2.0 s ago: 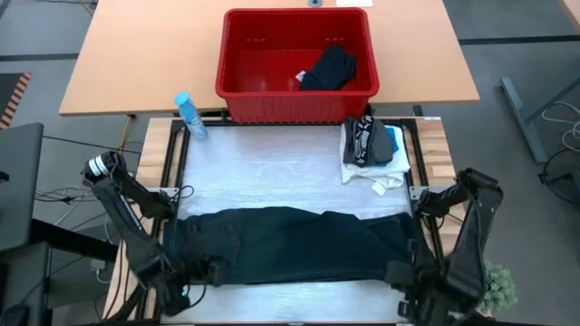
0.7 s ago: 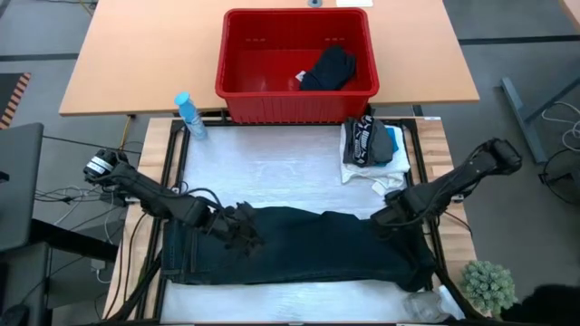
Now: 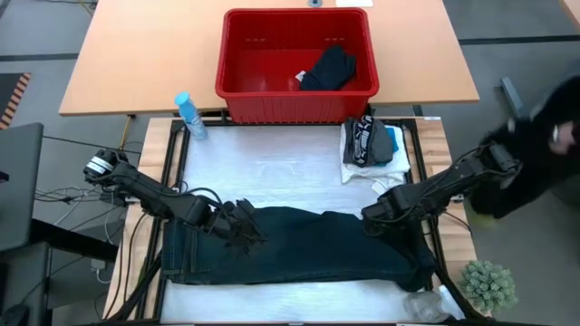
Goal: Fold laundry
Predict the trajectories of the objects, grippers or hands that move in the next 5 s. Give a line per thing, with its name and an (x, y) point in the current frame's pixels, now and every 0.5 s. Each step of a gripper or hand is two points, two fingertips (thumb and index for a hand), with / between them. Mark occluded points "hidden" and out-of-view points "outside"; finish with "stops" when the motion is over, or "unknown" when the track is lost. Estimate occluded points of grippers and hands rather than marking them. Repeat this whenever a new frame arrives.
human hand: (556, 145)/(563, 152) (489, 28)/(498, 36) outside outside outside outside outside outside outside outside outside
robot's left gripper: (255, 227)/(261, 235) (259, 230)/(265, 238) (262, 228)/(268, 237) (263, 227)/(269, 235) (263, 225)/(270, 233) (271, 227)/(277, 235) (296, 210)/(302, 218) (306, 223)/(310, 230) (304, 217)/(310, 224) stops
robot's right gripper: (397, 231)/(398, 230) (401, 220)/(402, 220) (390, 207)/(390, 207) (379, 199)/(380, 199) (378, 197)/(378, 197) (367, 191)/(367, 190) (359, 197)/(360, 197) (362, 197)/(363, 197) (364, 224)/(364, 223) (353, 233)/(353, 233) (296, 243)/(296, 242)

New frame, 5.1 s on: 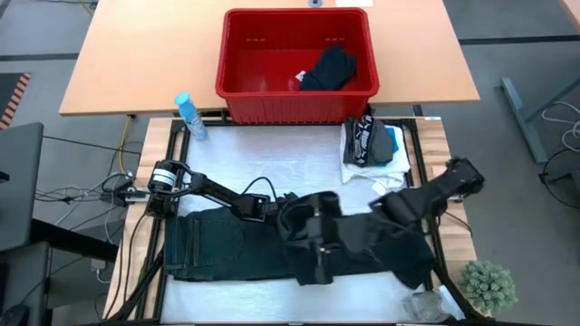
robot's left gripper: (304, 217)/(310, 223) (303, 216)/(310, 222) (304, 215)/(310, 221) (290, 205)/(292, 216) (276, 231)/(274, 244) (282, 231)/(280, 243) (281, 237)/(280, 238) (266, 226)/(266, 227) (248, 216)/(248, 216) (241, 223)/(241, 223) (226, 219)/(226, 219)
robot's right gripper: (285, 244)/(285, 243) (265, 252)/(263, 247) (276, 247)/(271, 231) (334, 264)/(329, 249) (341, 274)/(337, 257) (342, 274)/(339, 257) (331, 252)/(330, 239) (322, 234)/(323, 229) (311, 228)/(311, 227) (316, 228)/(316, 228) (320, 222)/(320, 222)

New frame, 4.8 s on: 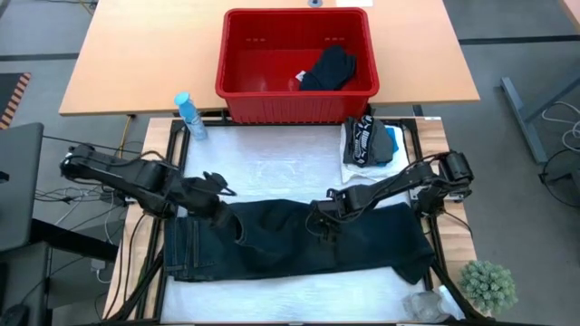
robot's left gripper: (236, 218)/(236, 218) (207, 231)/(207, 231) (191, 240)/(191, 240) (181, 241)/(181, 241) (178, 238)/(183, 240) (192, 240)/(200, 247) (192, 227)/(199, 239) (193, 226)/(199, 234) (190, 219)/(190, 219) stops
robot's right gripper: (321, 223)/(321, 223) (320, 222)/(320, 222) (320, 222)/(320, 222) (320, 222)/(320, 222) (320, 222)/(320, 222) (320, 222)/(320, 222) (320, 224)/(320, 223) (320, 224)/(320, 223) (320, 224)/(320, 223) (316, 215)/(316, 214) (300, 225)/(300, 225)

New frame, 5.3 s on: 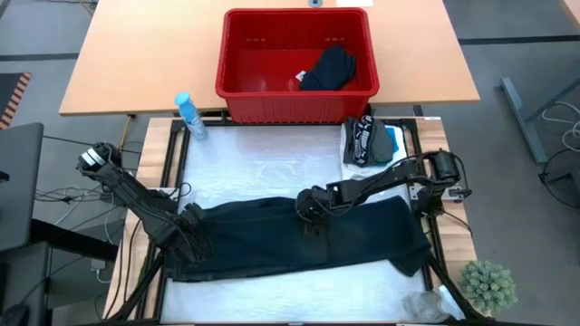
dark blue jeans: (295, 236) (295, 235) (295, 235) (295, 235) (295, 234) (295, 233) (295, 231) (297, 227) stops
robot's left gripper: (185, 224)/(185, 224) (183, 224)/(185, 228) (218, 233)/(221, 240) (208, 220)/(209, 220) (214, 234)/(214, 235) (216, 241)/(216, 241) (204, 273)/(204, 273) (187, 270)/(187, 270) (196, 254)/(196, 254) (198, 242)/(198, 242) (205, 238)/(205, 238)
robot's right gripper: (301, 220)/(301, 219) (302, 219)/(302, 218) (302, 220)/(302, 219) (301, 220)/(301, 219) (302, 216)/(303, 216) (303, 213)/(303, 213) (303, 212)/(303, 211) (311, 206)/(311, 206) (292, 197)/(292, 196) (252, 203)/(253, 202) (222, 215)/(222, 214)

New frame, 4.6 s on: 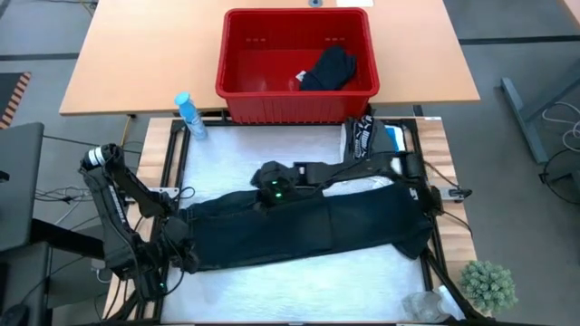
dark blue jeans: (298, 225) (299, 224) (299, 224) (299, 224) (299, 223) (299, 222) (301, 219) (304, 212) stops
robot's left gripper: (200, 240)/(200, 240) (206, 239)/(206, 239) (209, 251)/(209, 251) (209, 255)/(209, 255) (209, 256)/(209, 256) (214, 250)/(214, 250) (215, 243)/(215, 243) (224, 229)/(224, 229) (215, 198)/(215, 198) (208, 179)/(208, 179) (205, 181)/(205, 181)
robot's right gripper: (248, 206)/(248, 205) (221, 215)/(221, 215) (232, 211)/(232, 211) (237, 194)/(237, 193) (220, 207)/(220, 206) (221, 203)/(221, 203) (225, 210)/(225, 210) (235, 193)/(235, 193) (236, 191)/(236, 190) (236, 192)/(236, 192) (257, 174)/(257, 174)

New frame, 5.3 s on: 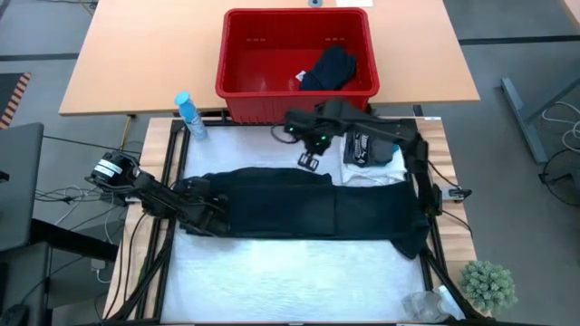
dark blue jeans: (304, 207) (304, 211) (304, 214) (304, 214) (304, 215) (304, 215) (297, 219) stops
robot's left gripper: (205, 185)/(205, 185) (204, 196)/(204, 196) (204, 202)/(204, 202) (243, 198)/(243, 198) (286, 208)/(286, 208) (283, 232)/(283, 232) (261, 237)/(261, 237) stops
robot's right gripper: (313, 150)/(314, 150) (340, 191)/(343, 184) (355, 230)/(360, 221) (370, 250)/(374, 241) (372, 249)/(379, 241) (384, 244)/(392, 238) (405, 245)/(416, 242) (422, 248)/(434, 248) (425, 248)/(437, 247) (417, 249)/(428, 248) (420, 248)/(431, 247)

